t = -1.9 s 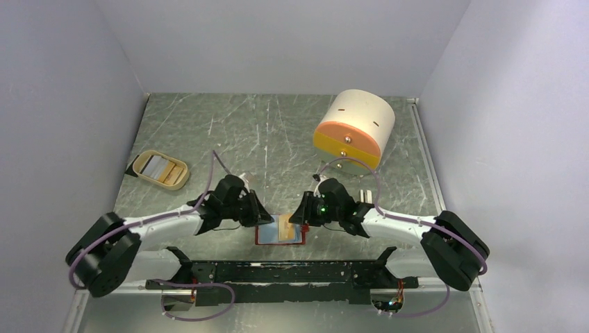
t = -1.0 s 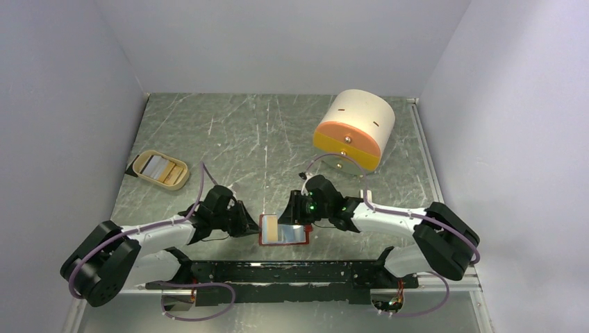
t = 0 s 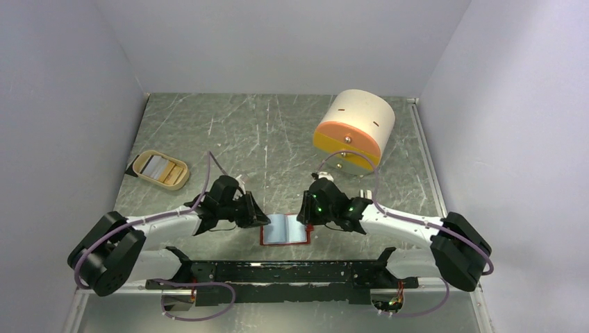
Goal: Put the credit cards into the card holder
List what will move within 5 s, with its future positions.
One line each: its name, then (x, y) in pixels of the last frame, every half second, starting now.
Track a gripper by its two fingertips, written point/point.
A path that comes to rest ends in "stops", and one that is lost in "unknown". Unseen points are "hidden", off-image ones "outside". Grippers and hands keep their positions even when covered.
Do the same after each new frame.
robot's left gripper: (268, 222)/(270, 221) (278, 225)/(280, 225) (263, 189)/(267, 187) (189, 157)/(195, 156) (157, 161)/(171, 163) (155, 165)/(173, 169) (153, 163)/(163, 166) (146, 160)/(156, 163) (142, 159)/(154, 163) (138, 151)/(149, 155) (138, 151)/(149, 155)
robot's right gripper: (298, 218)/(305, 218) (300, 221)/(306, 221) (306, 218)/(313, 218) (305, 212)/(313, 211) (302, 211)/(310, 209) (304, 210)/(312, 209) stops

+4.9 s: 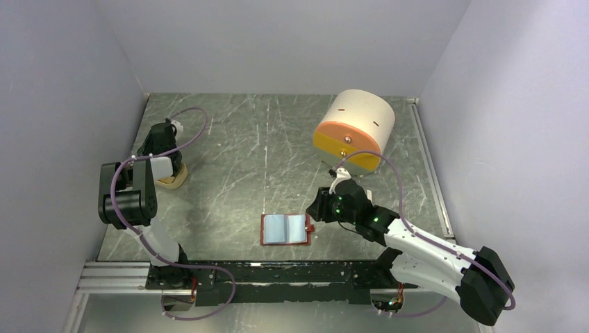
robot's left gripper: (139, 151)/(148, 155) (141, 155)/(149, 158) (139, 144)/(141, 145) (132, 151)/(151, 157) (139, 157)/(146, 159) (135, 156)/(146, 160) (135, 154)/(142, 157) (140, 156)/(140, 156) (143, 153)/(143, 153) (148, 146)/(148, 146) (165, 133)/(165, 133)

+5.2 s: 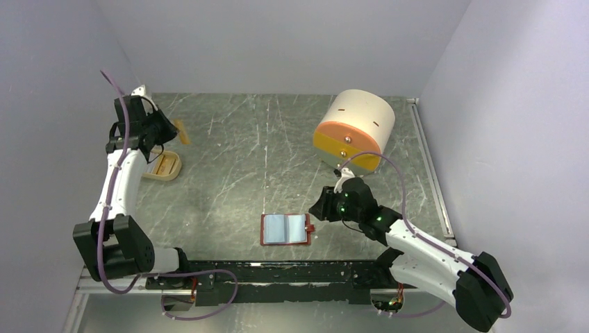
orange credit card: (181, 132) (242, 158) (267, 201) (278, 216) (280, 224) stops
robot's left gripper: (179, 130)/(179, 130) (237, 155)/(237, 155) (263, 199)/(263, 199) (272, 212)/(272, 212) (275, 221)/(275, 221) stops
robot's right gripper: (310, 210)/(318, 209) (314, 208)/(322, 208) (312, 210)/(320, 211) (304, 218)/(310, 219) (302, 225)/(307, 226) stops

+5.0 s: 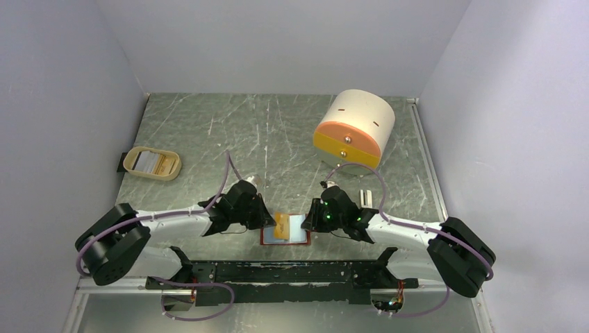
orange credit card: (282, 226) (286, 228) (289, 228) (293, 228) (294, 227) (294, 228) (295, 228) (295, 228) (297, 228) (300, 229) (303, 229)
robot's left gripper: (275, 223)/(275, 223) (279, 226)/(279, 226) (283, 226)/(283, 226) (285, 225)/(291, 223) (292, 224)/(292, 224) (287, 224)/(295, 222) (286, 221)/(293, 220) (288, 224)/(295, 222) (294, 226)/(299, 225) (295, 225)/(300, 224) (277, 214)/(283, 212)

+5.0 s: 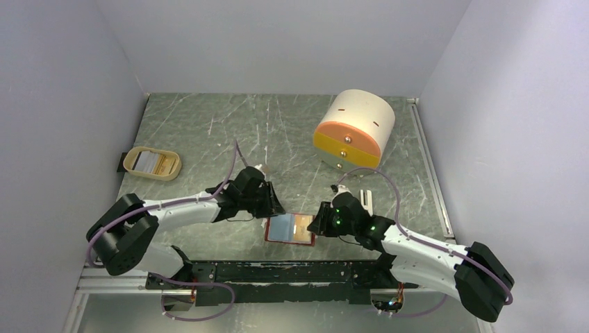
red card holder: (290, 228) (290, 228) (288, 229) (275, 231) (260, 236) (259, 237) (259, 238) (259, 238) (260, 235) (262, 231) (264, 229)
orange credit card: (303, 229) (303, 229) (300, 230) (286, 233) (269, 238) (269, 241) (268, 243) (268, 242) (270, 238) (272, 232) (274, 229)
robot's left gripper: (279, 214)/(285, 212) (268, 222)/(276, 220) (267, 222)/(273, 219) (261, 220)/(268, 217) (256, 220)/(262, 217) (254, 224)/(260, 221) (250, 223)/(257, 220) (249, 222)/(256, 219) (250, 222)/(256, 219) (239, 215)/(252, 211) (243, 221)/(256, 215)
robot's right gripper: (308, 228)/(314, 228) (311, 223)/(319, 223) (304, 221)/(311, 218) (289, 234)/(297, 231) (277, 241)/(283, 237) (274, 245)/(280, 239) (276, 249)/(282, 241) (284, 248)/(289, 241) (283, 247)/(287, 242) (284, 227)/(285, 227) (287, 229)/(287, 229)

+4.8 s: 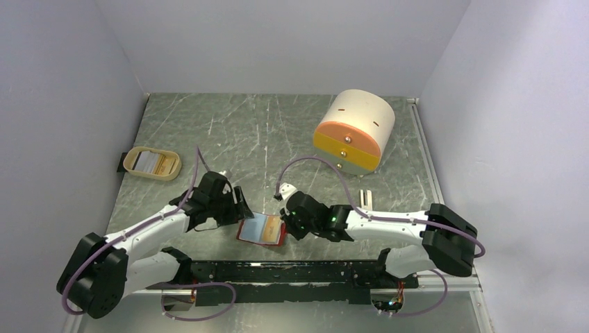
red card holder: (261, 229) (271, 229) (278, 229) (274, 227) (269, 225) (272, 223) (277, 220) stops
orange credit card: (271, 229) (280, 229) (287, 228) hidden hidden hidden hidden hidden hidden hidden hidden
robot's left gripper: (238, 220)/(252, 215) (253, 222)/(263, 215) (270, 228)/(277, 222) (273, 219)/(279, 214) (267, 223)/(277, 217) (240, 226)/(257, 219) (256, 225)/(270, 218) (270, 221)/(280, 216) stops
robot's right gripper: (287, 228)/(288, 228) (289, 231)/(290, 231) (295, 229)/(296, 229) (291, 225)/(292, 225) (294, 225)/(294, 224) (295, 226)/(296, 226) (295, 227)/(295, 227) (293, 226)/(293, 226) (289, 224)/(294, 220) (293, 214)/(300, 214) (296, 217)/(302, 221)

